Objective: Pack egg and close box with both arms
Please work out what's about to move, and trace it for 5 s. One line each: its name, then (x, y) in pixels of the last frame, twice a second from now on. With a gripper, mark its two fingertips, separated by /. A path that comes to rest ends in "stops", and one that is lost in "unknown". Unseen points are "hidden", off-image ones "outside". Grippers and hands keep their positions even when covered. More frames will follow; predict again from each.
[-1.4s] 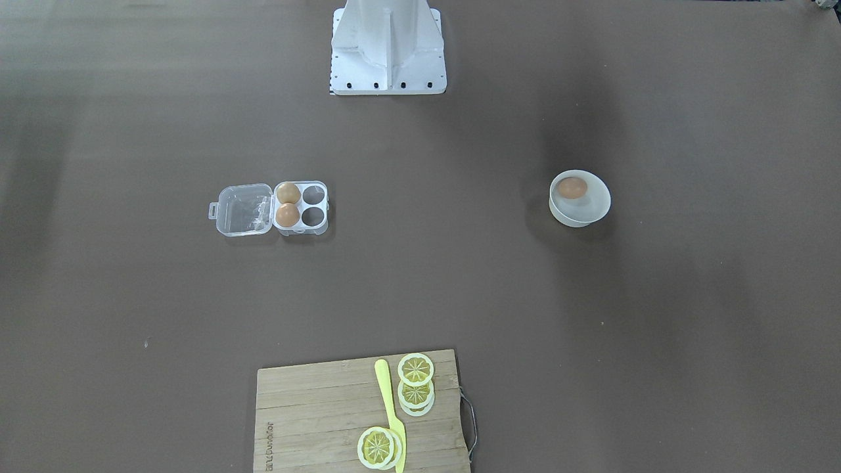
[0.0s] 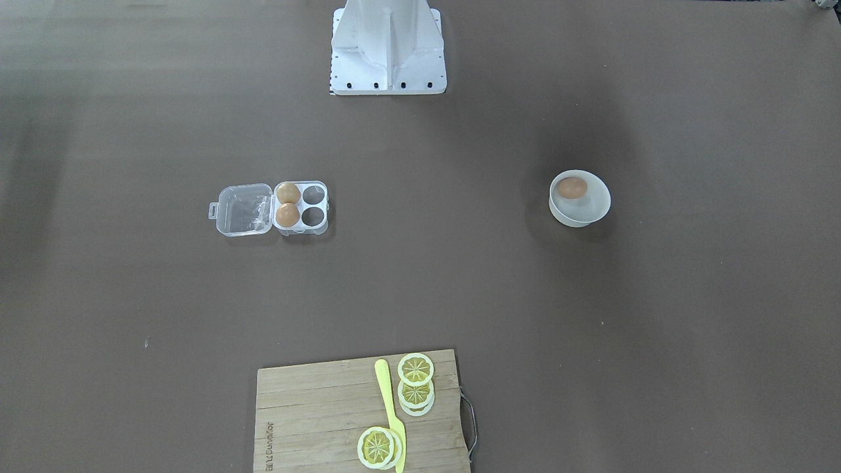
robot's left gripper: outside outside (805, 211)/(749, 172) (672, 229)/(632, 191) (619, 215)/(596, 185) (596, 205)/(578, 178) (593, 206)/(577, 180) (587, 203)/(571, 178) stops

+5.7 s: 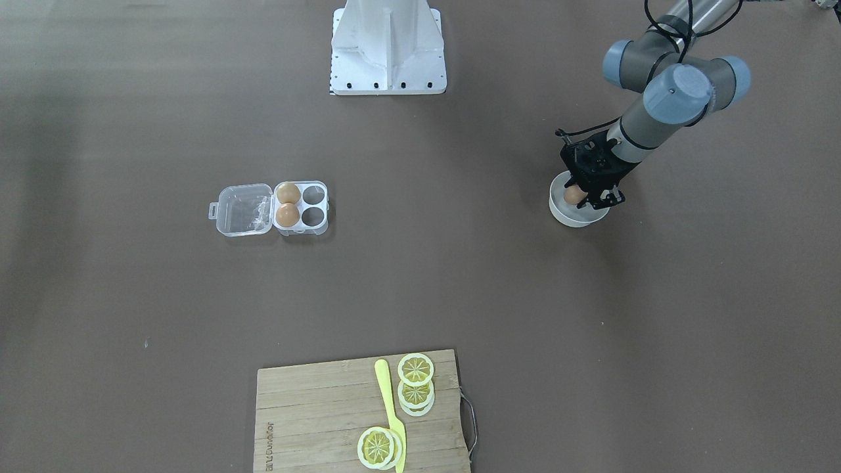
brown egg: (574, 194) (545, 190) (515, 186) (479, 181) (423, 174) (367, 167) (324, 163) (314, 166) (304, 169) (301, 174) (302, 181)
robot's left gripper: (582, 204)/(572, 186) (571, 196)/(561, 177) (543, 195)/(532, 175) (474, 195)/(464, 173) (398, 186)/(391, 164) (344, 175)/(338, 153) (323, 179)/(316, 157) (325, 193)/(318, 171) (306, 186)/(300, 165) (298, 188)/(291, 168) (302, 196)/(294, 176)

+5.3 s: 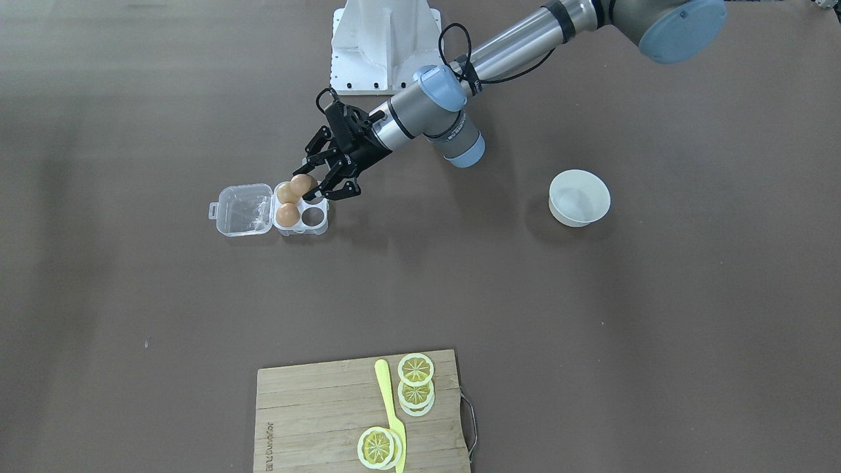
robot's left gripper: (304, 200)/(296, 180) (309, 202)/(301, 183) (309, 201)/(301, 181) (307, 199)/(299, 180) (312, 204)/(296, 168) (315, 211)/(295, 172) (333, 222)/(324, 208) (345, 185)/(345, 185) (335, 179)/(335, 179) (330, 185)/(330, 185) (346, 202)/(346, 202)
robot's right gripper: outside outside outside outside outside outside outside outside (4, 182)/outside (12, 179)/outside (25, 179)/outside

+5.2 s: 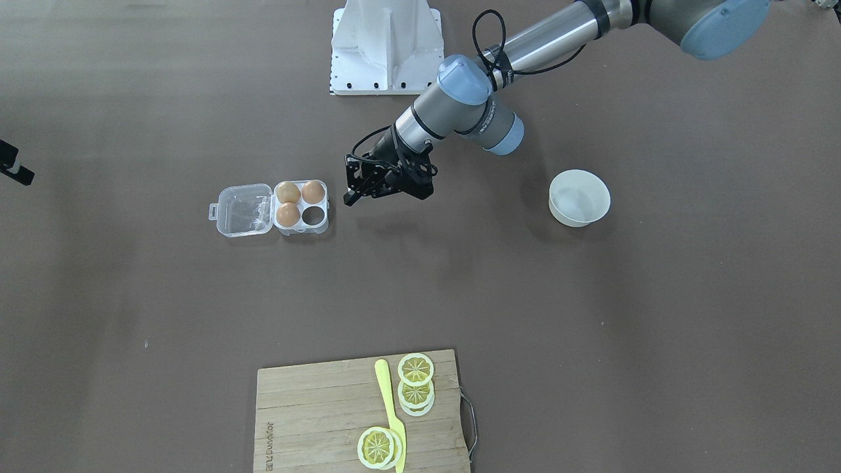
robot's right gripper: (33, 180)/outside (52, 181)/(5, 186) (75, 177)/(31, 181) (96, 176)/(54, 180) (111, 177)/(70, 182) (126, 195)/(92, 201) (174, 208)/(146, 213) (199, 210)/(177, 216) (213, 207)/(191, 214) (215, 208)/(199, 213) (211, 212)/(199, 216)

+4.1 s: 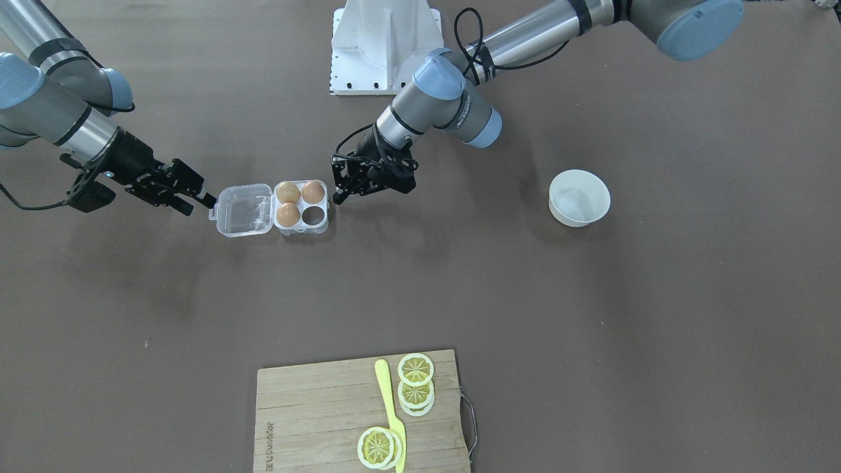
robot's right gripper: (214, 206)/(193, 213) (214, 209)/(199, 213) (211, 212)/(200, 216) (213, 213)/(205, 216) (215, 213)/(208, 215) (217, 212)/(210, 214) (217, 212)/(213, 214) (219, 212)/(216, 213) (220, 209)/(219, 210) (224, 200)/(223, 201) (227, 195)/(225, 196)

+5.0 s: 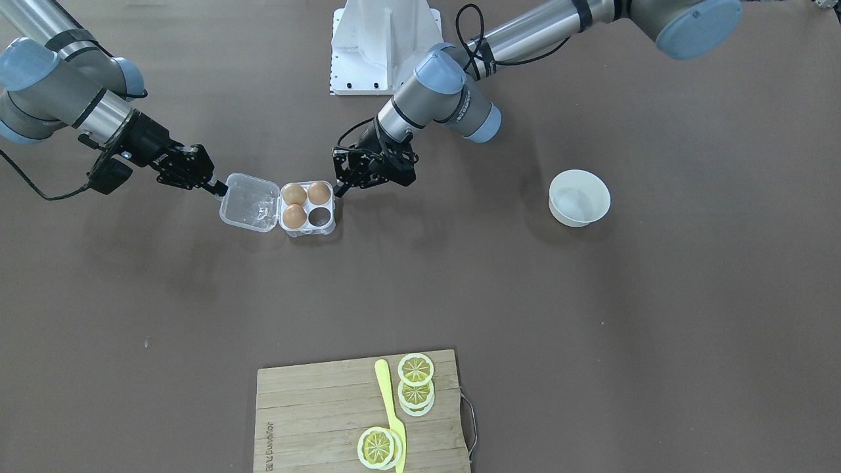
clear plastic egg box with hinged lid: (277, 205) (279, 203) (282, 201) (285, 201) (290, 202) (293, 203) (296, 204) (298, 206) (301, 207) stops
robot's left gripper: (337, 196)/(337, 196) (336, 195)/(336, 195) (336, 195)/(336, 195) (336, 195)/(336, 195) (336, 195)/(336, 195) (336, 195)/(336, 195) (336, 195)/(336, 195) (336, 195)/(336, 195) (336, 195)/(336, 195) (336, 196)/(336, 196) (359, 204)/(354, 201)
robot's right gripper: (227, 194)/(226, 195) (230, 190)/(229, 191) (240, 180)/(238, 181) (252, 176)/(250, 177) (264, 179)/(261, 180) (279, 182)/(276, 183) (293, 181)/(290, 182) (306, 180)/(300, 182) (321, 178)/(316, 180) (334, 168)/(327, 170) (336, 147)/(306, 156)

